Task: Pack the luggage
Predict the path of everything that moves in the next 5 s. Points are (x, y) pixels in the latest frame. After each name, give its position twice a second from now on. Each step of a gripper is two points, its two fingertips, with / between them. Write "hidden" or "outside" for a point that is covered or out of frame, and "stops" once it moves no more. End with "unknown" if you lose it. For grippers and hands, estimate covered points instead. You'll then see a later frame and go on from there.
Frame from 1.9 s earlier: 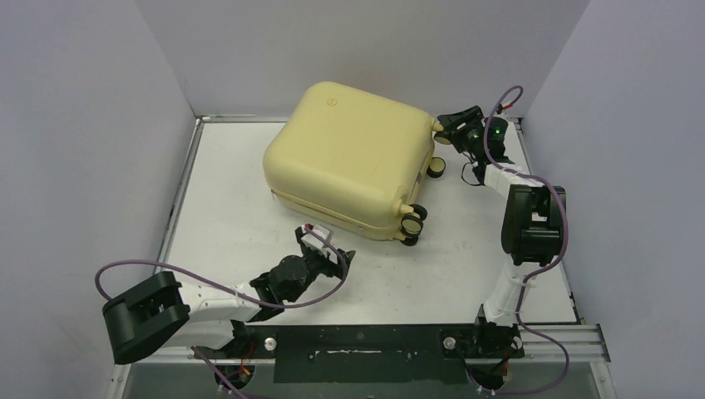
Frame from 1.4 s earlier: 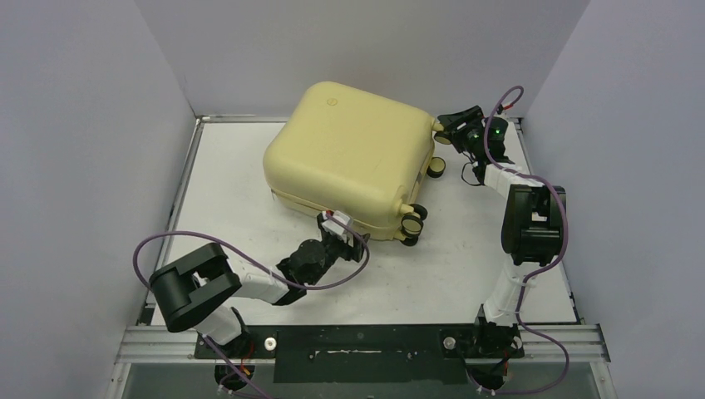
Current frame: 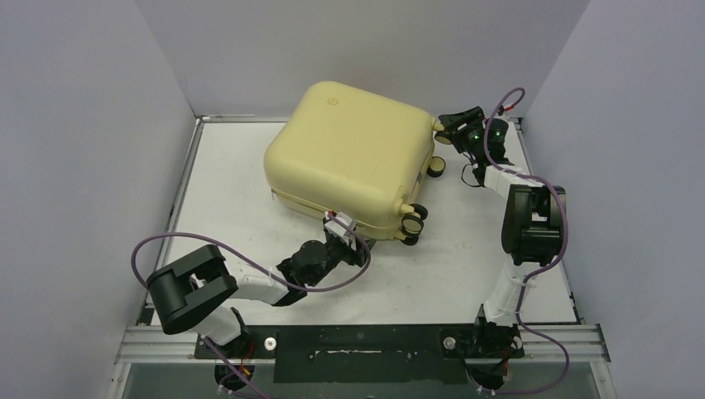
robot's left gripper: (357, 227)/(374, 238) (353, 222)/(371, 229) (360, 228)/(372, 232) (365, 229)/(371, 231) (368, 230)/(368, 230) (375, 235)/(375, 235) (390, 243)/(390, 243) (404, 245)/(404, 245) stops
robot's right gripper: (439, 116)/(444, 127) (439, 116)/(444, 127) (439, 116)/(444, 127) (439, 116)/(444, 127) (439, 116)/(444, 127) (439, 117)/(444, 127) (438, 117)/(443, 128) (438, 117)/(443, 127) (439, 119)/(448, 138) (462, 119)/(468, 137) (435, 150)/(439, 158)

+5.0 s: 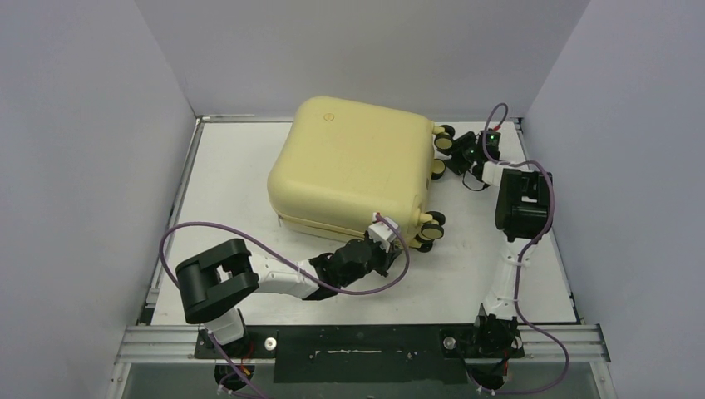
yellow wheeled suitcase: (352, 171) (340, 176) (329, 181) (323, 181) (322, 177) (321, 176) (317, 173) (324, 169) (335, 166) (341, 167) (339, 174)
robot's left gripper: (402, 250)/(402, 250) (383, 258)/(383, 258) (339, 265)/(339, 265) (333, 265)/(333, 265) (328, 257)/(328, 257) (328, 257)/(328, 257) (325, 254)/(325, 254) (324, 251)/(324, 251) (316, 240)/(316, 240) (327, 257)/(327, 257) (337, 263)/(337, 263)
robot's right gripper: (437, 148)/(442, 157) (431, 165)/(432, 168) (413, 183)/(415, 185) (411, 195)/(422, 204) (406, 204)/(429, 206) (405, 205)/(429, 201) (399, 189)/(412, 184) (397, 191)/(411, 188) (411, 208)/(425, 209) stops

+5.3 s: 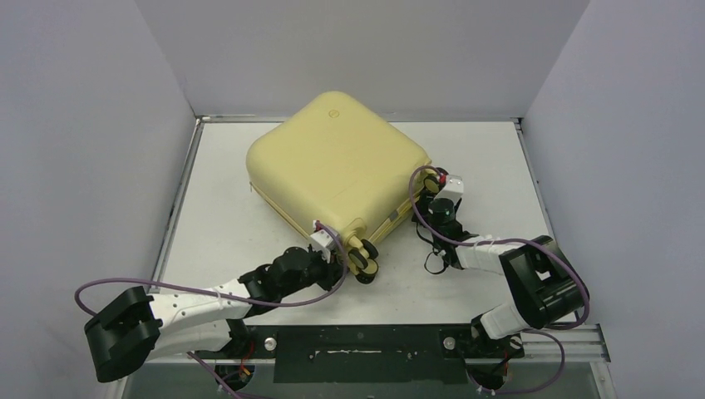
robot's left gripper: (351, 269)/(351, 269) (362, 269)/(364, 271) (337, 259)/(357, 274) (321, 242)/(346, 252) (315, 257)/(337, 267) (329, 259)/(347, 270) (344, 260)/(353, 265) (345, 258)/(354, 264) (342, 253)/(342, 253) (328, 250)/(328, 250) (334, 252)/(334, 252)
robot's right gripper: (416, 206)/(431, 209) (417, 206)/(432, 210) (396, 241)/(405, 241) (382, 239)/(400, 232) (363, 223)/(385, 210) (353, 248)/(370, 237) (351, 241)/(360, 236) (348, 244)/(362, 237) (341, 238)/(350, 235) (326, 236)/(335, 233) (323, 235)/(332, 234)

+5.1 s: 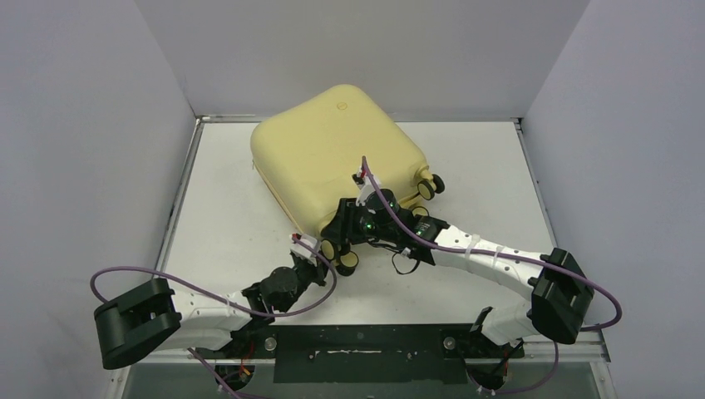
robot's left gripper: (335, 252)/(335, 252) (334, 250)/(334, 250) (337, 250)/(337, 250) (344, 254)/(350, 260) (341, 259)/(358, 287) (332, 226)/(355, 246) (298, 207)/(330, 212) (281, 212)/(314, 214) stops
robot's right gripper: (323, 235)/(331, 234) (320, 233)/(329, 232) (318, 232)/(326, 231) (319, 231)/(327, 231) (337, 226)/(357, 224) (346, 280)/(364, 265) (333, 256)/(353, 248) (322, 247)/(340, 241) (333, 245)/(334, 245) (326, 254)/(347, 244) (317, 249)/(336, 241)

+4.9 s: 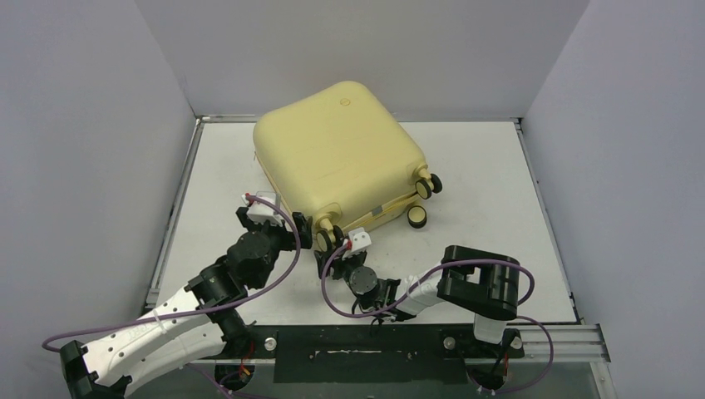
robot's left gripper: (276, 213)/(310, 216) (277, 213)/(311, 216) (277, 213)/(311, 216) (277, 213)/(310, 216) (277, 213)/(310, 216) (277, 214)/(311, 216) (279, 215)/(313, 219) (271, 234)/(301, 231) (272, 219)/(303, 216) (266, 200)/(296, 191) (267, 196)/(291, 185)
robot's right gripper: (316, 249)/(336, 241) (321, 248)/(336, 242) (322, 247)/(341, 242) (312, 239)/(325, 236) (311, 237)/(329, 234) (315, 230)/(316, 230) (337, 233)/(337, 233) (338, 223)/(363, 216) (427, 158)/(457, 164) (407, 177)/(435, 177) (408, 181)/(427, 179)

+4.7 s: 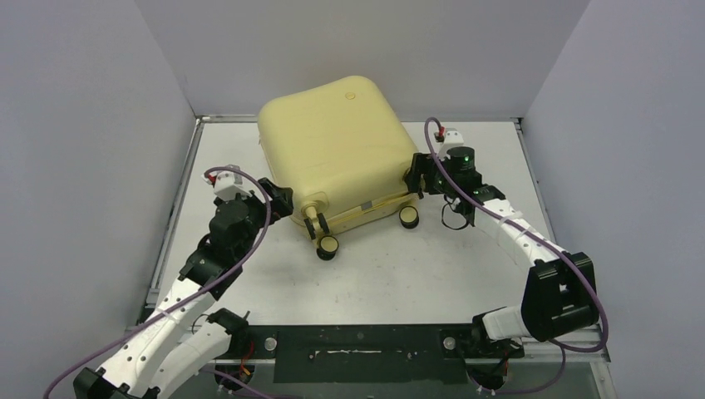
yellow wheeled suitcase: (339, 158) (340, 159) (357, 160) (369, 158) stops
robot's left gripper: (262, 199)/(289, 188) (279, 186)/(302, 177) (299, 167)/(322, 163) (256, 187)/(280, 180) (280, 229)/(302, 222) (295, 240)/(315, 242) (308, 214)/(322, 219) (310, 212)/(324, 216) (307, 217)/(321, 221) (314, 215)/(324, 217) (323, 219)/(324, 219)
robot's right gripper: (406, 178)/(430, 177) (408, 185)/(428, 183) (418, 206)/(439, 207) (419, 191)/(439, 192) (422, 201)/(442, 203) (419, 203)/(440, 205) stops

